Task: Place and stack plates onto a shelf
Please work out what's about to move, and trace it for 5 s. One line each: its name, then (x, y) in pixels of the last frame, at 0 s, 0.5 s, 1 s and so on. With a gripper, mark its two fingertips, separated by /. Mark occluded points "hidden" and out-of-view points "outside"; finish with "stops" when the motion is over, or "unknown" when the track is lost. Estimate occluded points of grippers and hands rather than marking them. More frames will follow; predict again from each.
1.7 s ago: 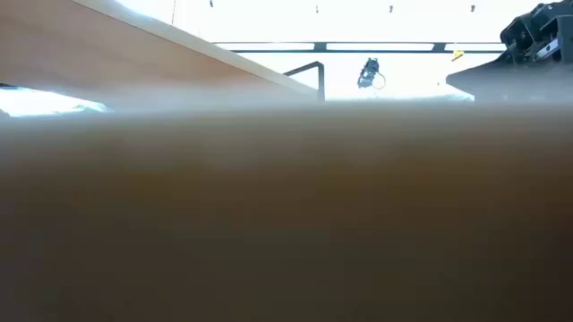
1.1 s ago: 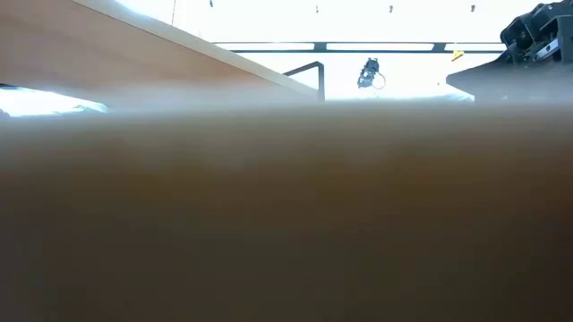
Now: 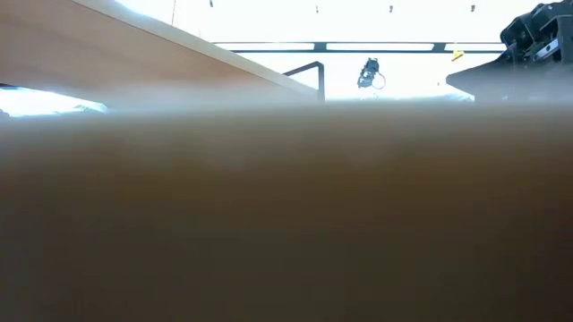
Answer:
robot's right gripper: (446, 83)/(445, 83) (443, 65)/(443, 66) (444, 55)/(438, 72) (457, 7)/(444, 35) outside outside outside/(375, 10) (393, 58)/(388, 103) (417, 138)/(407, 179) (404, 159)/(397, 193) (404, 153)/(397, 188)

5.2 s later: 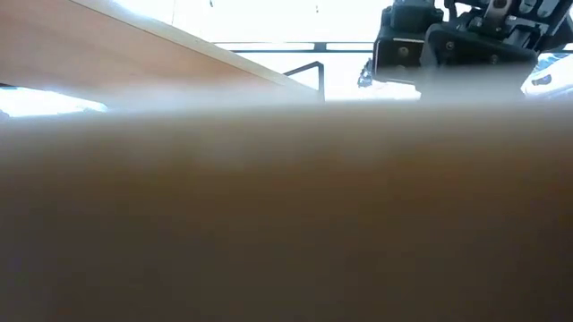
white plate: (300, 219) (300, 219) (315, 182) (330, 145) (373, 57) hidden (338, 0) (313, 16) (287, 38) (286, 47) (287, 44)
robot's left gripper: (157, 79)/(149, 66) (156, 80)/(149, 66) (157, 80)/(149, 66) (157, 80)/(149, 66) (157, 80)/(149, 66) (156, 77)/(149, 62) (154, 51)/(145, 33) (153, 24)/(148, 8) (190, 21)/(194, 10) (227, 15)/(239, 10) (240, 30)/(254, 31)
robot's right gripper: (407, 158)/(399, 191) (402, 224)/(395, 253) (394, 233)/(392, 245) (382, 231)/(381, 232) (366, 154)/(366, 155) outside outside (328, 32)/(329, 33) (328, 43)/(328, 43) stops

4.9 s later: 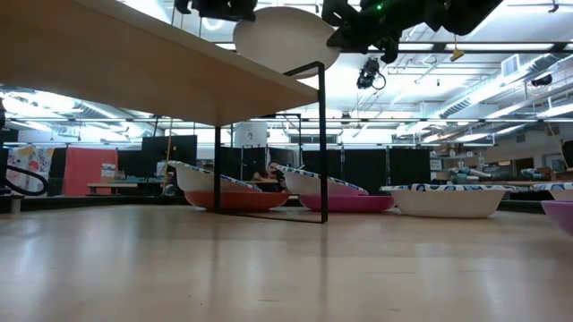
white plate: (287, 44) (287, 45) (287, 45) (283, 44) (270, 39) hidden hidden hidden hidden hidden hidden
robot's left gripper: (239, 25)/(254, 25) (243, 33)/(252, 33) (249, 31)/(250, 31) (249, 31)/(250, 31) (229, 8)/(230, 8) outside outside (37, 13)/(36, 11) (22, 29)/(21, 27) (22, 29)/(20, 27) (23, 39)/(15, 26)
robot's right gripper: (329, 44)/(329, 44) (329, 44)/(329, 44) (328, 42)/(329, 44) (324, 39)/(332, 46) (338, 8)/(349, 20) outside/(371, 3) outside/(370, 8) stops

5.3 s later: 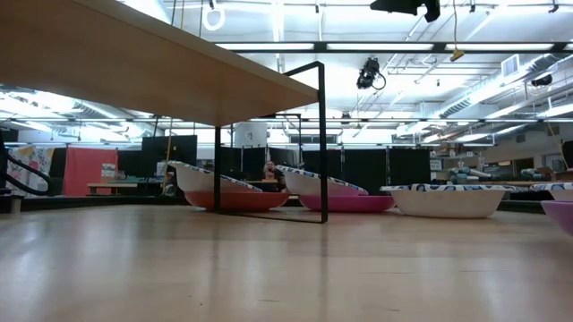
blue-patterned paper bowl: (447, 199) (447, 199) (447, 199) (447, 199) (446, 199) (441, 199) (437, 199) (444, 199) (455, 193) (462, 174) (443, 129)
robot's left gripper: (25, 43)/(13, 22) (33, 43)/(21, 21) (34, 40)/(22, 18) (34, 40)/(22, 18) (34, 40)/(22, 18) (34, 40)/(22, 18) (35, 40)/(23, 18) (35, 40)/(23, 18) (35, 40)/(23, 17) (35, 39)/(23, 17) (42, 33)/(31, 9)
robot's right gripper: outside/(370, 8) (364, 15)/(374, 27) (399, 112)/(410, 119) (411, 150)/(421, 155) (423, 184)/(431, 187) (431, 200)/(437, 203) (435, 200)/(437, 201) (440, 201)/(440, 201) (446, 191)/(446, 191) (454, 166)/(454, 166) (452, 141)/(452, 141)

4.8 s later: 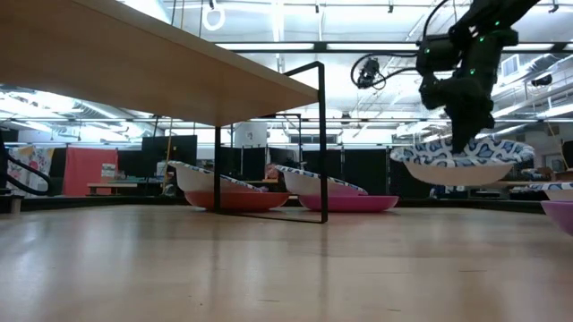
blue-patterned paper bowl: (462, 160) (422, 93) (376, 26) (312, 0) (254, 10) (223, 25) (218, 35) (213, 44) (211, 46) (221, 55) (216, 46)
robot's right gripper: (455, 153)/(455, 153) (432, 112)/(432, 112) (376, 25)/(376, 25) (304, 11)/(304, 11) (248, 15)/(248, 15) (239, 51)/(239, 51) (244, 65)/(244, 65) (245, 67)/(245, 67) (243, 66)/(244, 67) (240, 60)/(242, 66) (237, 47)/(242, 63)

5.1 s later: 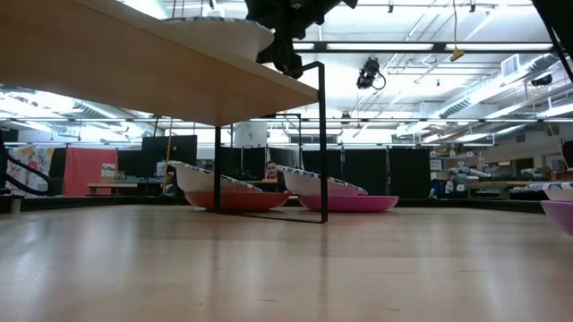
robot's left gripper: (46, 33)/(36, 9) (46, 33)/(36, 8) (52, 33)/(43, 10) (93, 47)/(93, 30) (132, 73)/(141, 63) (156, 96)/(166, 88) (163, 138)/(172, 132) (159, 164)/(169, 159) (169, 165)/(179, 159) stops
robot's right gripper: (236, 44)/(242, 62) (243, 60)/(249, 77) (275, 96)/(283, 108) (301, 106)/(307, 116) (326, 75)/(330, 83) (329, 63)/(332, 70) stops

